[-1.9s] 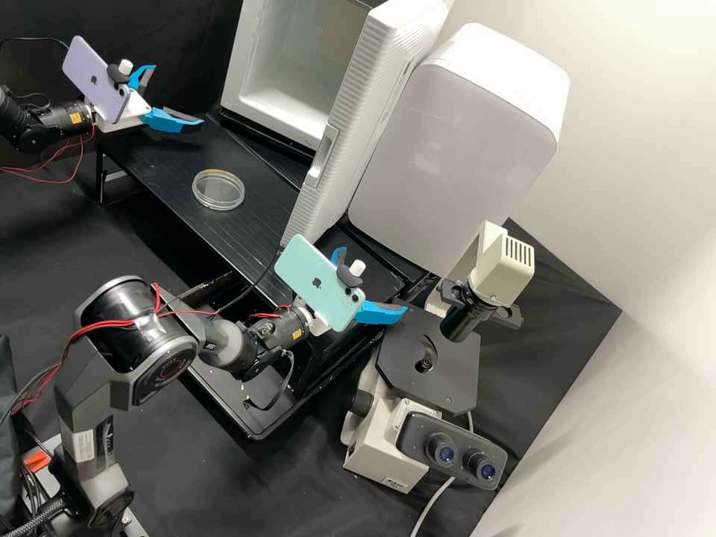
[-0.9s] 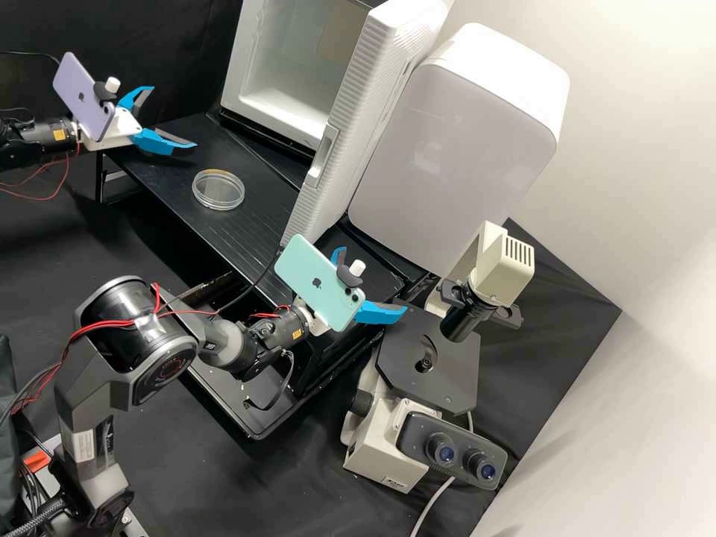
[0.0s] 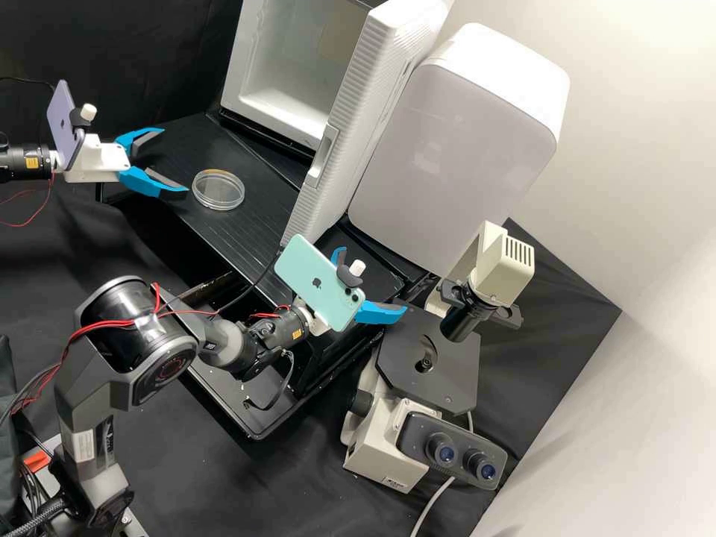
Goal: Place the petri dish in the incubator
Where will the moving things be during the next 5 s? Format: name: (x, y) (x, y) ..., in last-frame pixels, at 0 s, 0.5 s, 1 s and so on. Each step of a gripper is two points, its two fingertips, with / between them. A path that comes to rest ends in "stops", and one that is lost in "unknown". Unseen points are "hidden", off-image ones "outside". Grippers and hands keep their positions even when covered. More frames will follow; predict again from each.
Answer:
left gripper: (189, 189)/(164, 130) (201, 199)/(180, 143) (214, 209)/(196, 156) (221, 211)/(203, 156) (229, 213)/(210, 157) stops

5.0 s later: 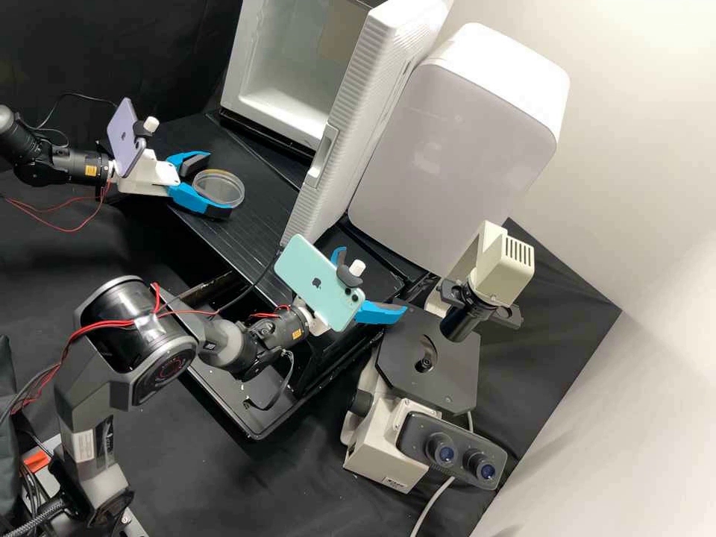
clear petri dish: (218, 190) (218, 190) (220, 183) (221, 182) (222, 181) (221, 181) (220, 165) (226, 138) (245, 118) (269, 113) (287, 113)
left gripper: (232, 209)/(210, 153) (232, 209)/(211, 154) (234, 199)/(215, 156) (234, 197)/(216, 156) (235, 196)/(217, 157) (234, 195)/(217, 156) (234, 179)/(216, 139) (241, 152)/(221, 112) (262, 132)/(239, 93) (288, 126)/(261, 89) (308, 126)/(278, 91)

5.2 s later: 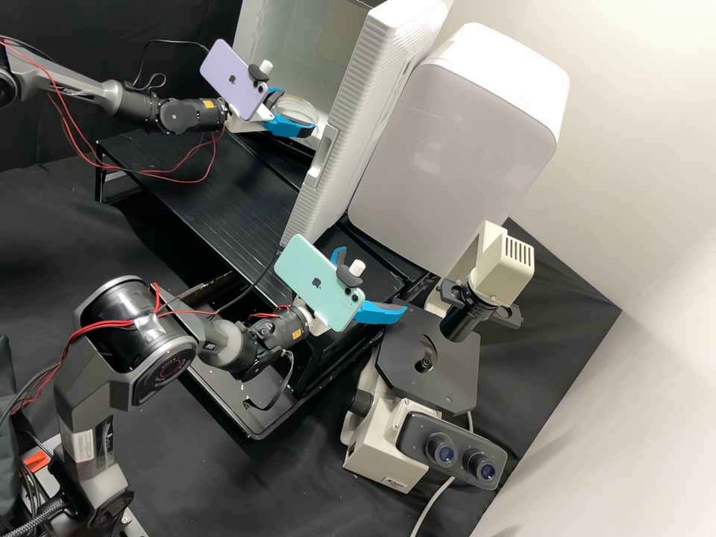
clear petri dish: (293, 113) (305, 114) (314, 116) (319, 115) stops
left gripper: (315, 125)/(284, 92) (328, 128)/(295, 94) (335, 128)/(301, 97) (339, 127)/(305, 96) (340, 126)/(306, 96) (340, 126)/(306, 95) (340, 128)/(303, 92) (339, 131)/(300, 88) (335, 131)/(295, 86) (324, 151)/(291, 98) (314, 171)/(287, 110)

